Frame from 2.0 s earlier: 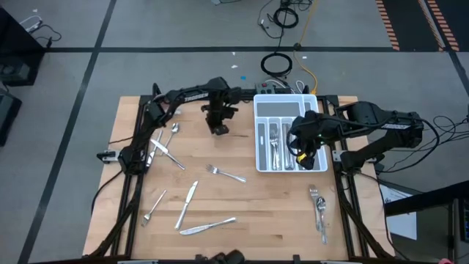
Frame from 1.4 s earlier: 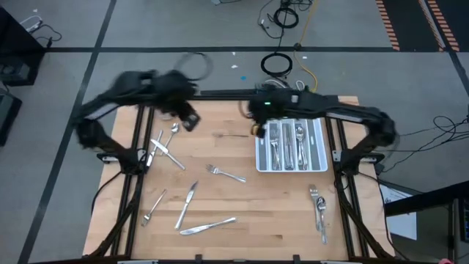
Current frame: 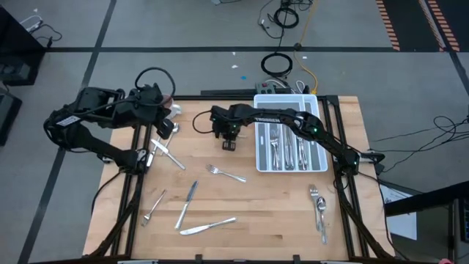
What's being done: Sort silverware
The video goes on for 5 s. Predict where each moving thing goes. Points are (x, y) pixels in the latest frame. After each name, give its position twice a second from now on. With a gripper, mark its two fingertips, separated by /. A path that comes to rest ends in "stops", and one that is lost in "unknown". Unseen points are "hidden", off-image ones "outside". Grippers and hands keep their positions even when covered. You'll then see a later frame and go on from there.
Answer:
silver fork: (226, 174) (226, 174) (226, 174) (226, 174) (226, 174) (226, 174) (226, 176) (224, 181) (223, 186) stops
robot's right gripper: (226, 137)/(226, 136) (220, 135)/(221, 131) (218, 133)/(222, 125) (215, 132)/(216, 131) (253, 116)/(253, 116) (246, 148)/(246, 148) (232, 139)/(232, 139) (232, 141)/(232, 141) (214, 157)/(214, 157) (225, 143)/(221, 136) (222, 149)/(218, 141)

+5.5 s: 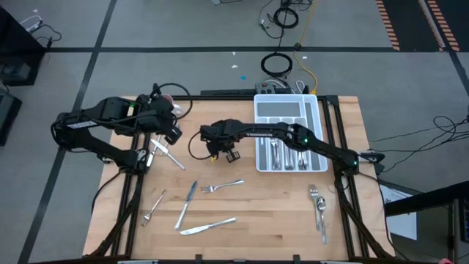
robot's left gripper: (172, 116)/(173, 117) (172, 115)/(173, 116) (172, 115)/(173, 116) (173, 116)/(174, 117) (176, 113)/(177, 114) (176, 113)/(177, 114) (176, 113)/(177, 114) (176, 113)/(177, 114) (176, 113)/(177, 114) (194, 107)/(195, 108) (218, 121)/(219, 122)
robot's right gripper: (226, 146)/(226, 144) (232, 145)/(232, 145) (255, 124)/(255, 124) (296, 130)/(296, 130) (298, 132)/(298, 132) (285, 138)/(285, 138) (282, 138)/(282, 138) (277, 135)/(276, 135) (275, 127)/(268, 124) (279, 149)/(280, 142) (303, 187)/(308, 184)

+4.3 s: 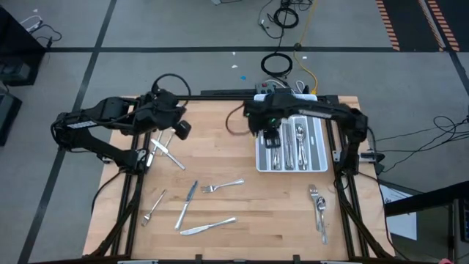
silver fork: (316, 207) (316, 207) (316, 207) (316, 207) (316, 207) (316, 207) hidden (287, 171) (277, 146) stops
silver spoon: (322, 219) (322, 219) (322, 219) (322, 219) (322, 219) (327, 217) (333, 215) stops
robot's left gripper: (185, 109)/(186, 110) (211, 118)/(212, 119) (218, 121)/(219, 122) (217, 117)/(217, 118) stops
robot's right gripper: (270, 133)/(269, 126) (304, 172)/(308, 168) (306, 196)/(311, 192) (305, 195)/(317, 189) (308, 195)/(319, 189) (314, 200)/(314, 199) (304, 202)/(304, 202) (286, 154)/(286, 154) (277, 138)/(277, 138) (274, 138)/(274, 138) (273, 135)/(276, 134)

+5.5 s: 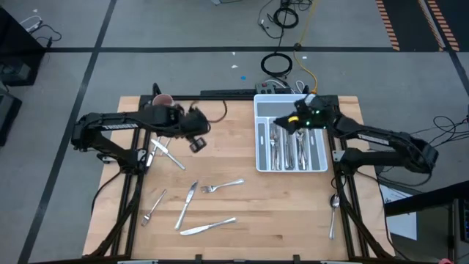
robot's left gripper: (196, 127)/(197, 128) (174, 145)/(175, 146) (162, 145)/(163, 145) (183, 150)/(184, 151) (186, 163)/(186, 164) (183, 158)/(184, 162) (177, 160)/(174, 170) (180, 155)/(175, 165) (175, 157)/(169, 166) (174, 159)/(173, 160) (181, 154)/(181, 154)
robot's right gripper: (273, 122)/(275, 120) (283, 115)/(285, 111) stops

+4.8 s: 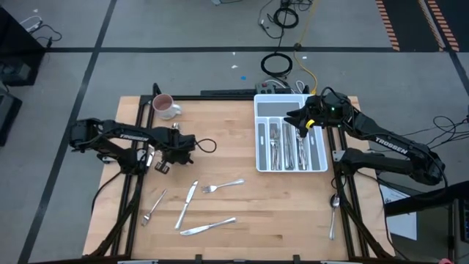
silver table knife: hidden (211, 138) (212, 137) (213, 137) (213, 136) (213, 136) (213, 135) (213, 135) (213, 135) (226, 133) (250, 131)
robot's left gripper: (175, 157)/(174, 158) (189, 147)/(189, 147) (199, 132)/(201, 136) (195, 140)/(201, 147) (195, 136)/(199, 145) (199, 126)/(200, 136) (201, 132)/(201, 141) (200, 135)/(200, 137) (200, 136)/(200, 138) (211, 129)/(210, 132) (239, 115)/(237, 117)

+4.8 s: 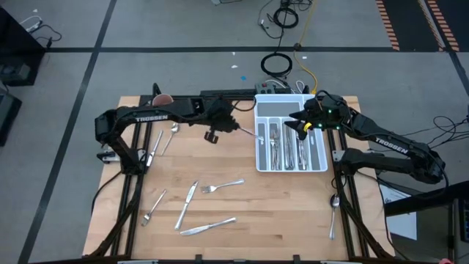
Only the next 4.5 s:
silver table knife: (244, 130) (260, 132) (275, 134) (284, 139) (287, 142) (287, 145) stops
robot's left gripper: (230, 120)/(229, 122) (247, 118)/(245, 120) (272, 116)/(270, 118) (282, 123)/(280, 124) (286, 127)/(284, 127) (291, 128)/(289, 129) (287, 134)/(285, 134) (291, 139)/(286, 140) (290, 92)/(290, 99) (213, 112)/(218, 116)
robot's right gripper: (284, 122)/(288, 115) (301, 109)/(308, 103) (310, 105)/(318, 99) stops

